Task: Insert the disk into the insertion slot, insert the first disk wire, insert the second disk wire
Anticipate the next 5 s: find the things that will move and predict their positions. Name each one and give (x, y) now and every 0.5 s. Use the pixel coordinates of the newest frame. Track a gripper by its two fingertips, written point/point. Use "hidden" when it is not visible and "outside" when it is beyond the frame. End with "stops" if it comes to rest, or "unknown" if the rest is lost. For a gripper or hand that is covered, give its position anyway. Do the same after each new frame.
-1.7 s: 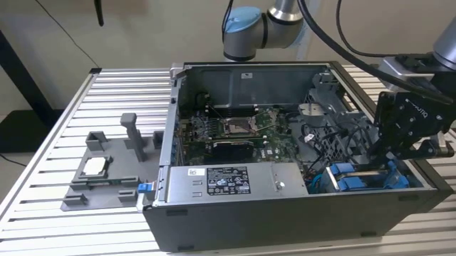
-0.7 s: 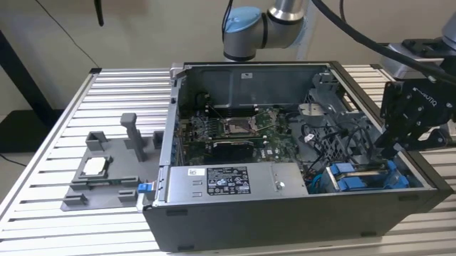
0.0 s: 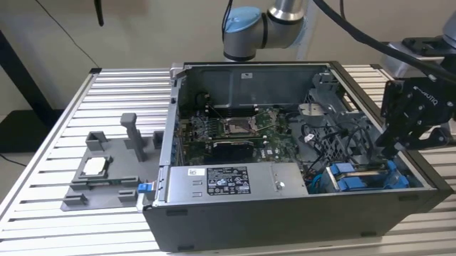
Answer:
gripper: (381, 147)/(386, 155) (382, 144)/(387, 152) (379, 141)/(384, 149) (376, 138)/(381, 145) (371, 134)/(376, 142) (367, 132)/(371, 140) (361, 131)/(365, 138) (354, 129)/(358, 136) (348, 127)/(352, 134) (343, 127)/(348, 134) (341, 128)/(346, 135)

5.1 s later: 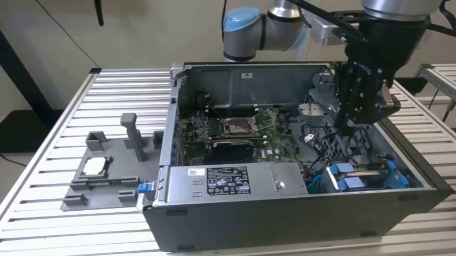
gripper: (340, 128)/(345, 134) (338, 127)/(343, 134) (339, 129)/(344, 136) (337, 130)/(343, 136) (334, 129)/(340, 135) (332, 130)/(337, 136) (334, 132)/(335, 134) (334, 132)/(336, 134) stops

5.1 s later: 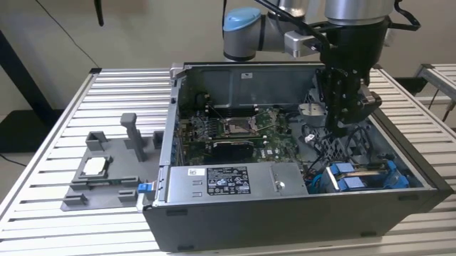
gripper: (332, 130)/(338, 137) (334, 130)/(340, 136) (333, 130)/(339, 136) (333, 130)/(339, 136) (334, 130)/(339, 136) (335, 132)/(337, 134) (335, 132)/(337, 134) (337, 133)/(338, 135) (341, 136)/(343, 138) (345, 140)/(347, 142) (348, 144)/(350, 146)

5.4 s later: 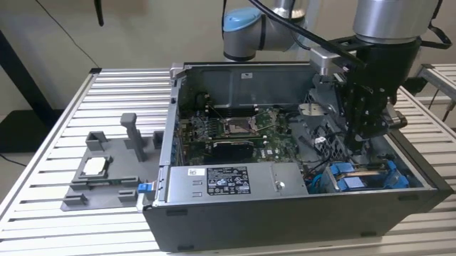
gripper: (351, 146)/(353, 149) (355, 149)/(357, 152) (356, 151)/(358, 154) (355, 150)/(357, 152) (352, 147)/(354, 150) (350, 148)/(352, 151) (351, 150)/(353, 152) (351, 151)/(353, 154) (355, 152)/(356, 154) (358, 153)/(360, 156) (361, 154)/(363, 156)

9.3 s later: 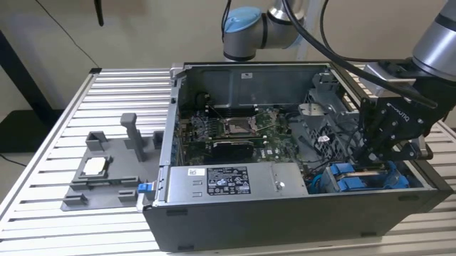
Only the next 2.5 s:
gripper: (359, 162)/(361, 165) (359, 162)/(361, 165) (359, 162)/(361, 165) (360, 157)/(365, 163) (364, 151)/(369, 158) (367, 147)/(371, 154)

